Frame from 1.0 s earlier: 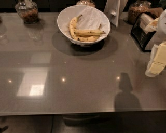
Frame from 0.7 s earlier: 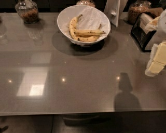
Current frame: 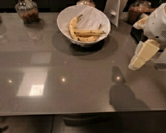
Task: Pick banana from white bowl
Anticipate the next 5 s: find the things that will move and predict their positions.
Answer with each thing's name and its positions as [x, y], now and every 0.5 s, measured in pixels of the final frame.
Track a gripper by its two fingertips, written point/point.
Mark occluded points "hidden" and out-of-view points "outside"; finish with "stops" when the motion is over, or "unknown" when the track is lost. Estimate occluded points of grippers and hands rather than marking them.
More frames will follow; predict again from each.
robot gripper: [131, 68]/[134, 26] [118, 63]/[121, 29] [113, 62]/[115, 30] [108, 56]/[111, 25] [100, 48]/[103, 18] [94, 38]/[97, 18] [89, 29]/[91, 18] [89, 31]/[90, 19] [88, 33]/[90, 21] [90, 35]/[92, 23] [91, 37]/[94, 25]

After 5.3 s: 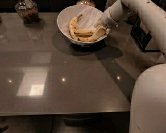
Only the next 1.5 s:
robot gripper: [93, 39]/[95, 26] [94, 36]/[96, 28] [94, 35]/[96, 28] [94, 32]/[96, 25]

